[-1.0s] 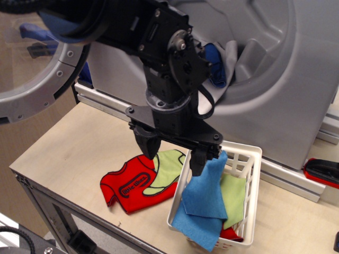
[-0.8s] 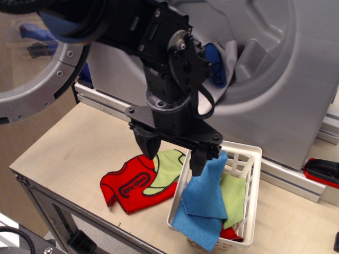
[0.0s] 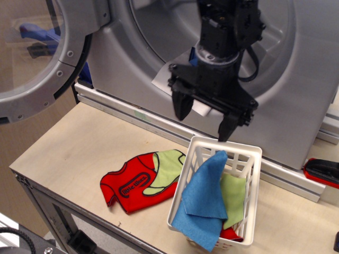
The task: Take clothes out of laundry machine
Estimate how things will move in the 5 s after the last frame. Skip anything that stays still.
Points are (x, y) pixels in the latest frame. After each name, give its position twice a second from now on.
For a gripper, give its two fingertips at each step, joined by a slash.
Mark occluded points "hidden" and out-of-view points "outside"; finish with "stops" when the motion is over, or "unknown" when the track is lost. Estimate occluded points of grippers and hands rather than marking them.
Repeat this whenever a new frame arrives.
dark blue cloth: (208, 65) (208, 65) (208, 65) (207, 65) (206, 65) (202, 66) (190, 74) (197, 76) (215, 143) (217, 168) (216, 183)
light gray cloth: (196, 77) (196, 77) (196, 77) (196, 76) (194, 73) (191, 73) (183, 85) (186, 84) stops
black robot gripper: (180, 120)/(222, 141) (171, 79)/(210, 97) (179, 63)/(215, 79) (189, 72)/(222, 81) (189, 73)/(217, 78) (198, 78)/(209, 81) (190, 86)/(200, 89) (205, 90)/(217, 93) (220, 155)/(234, 157) (216, 180)/(235, 182) (206, 195)/(232, 199)

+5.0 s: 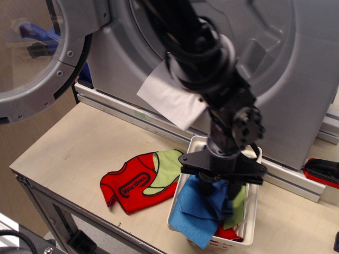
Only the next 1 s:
black robot gripper: (206, 195)/(232, 199) (201, 186)/(248, 193) (183, 135)/(231, 139)

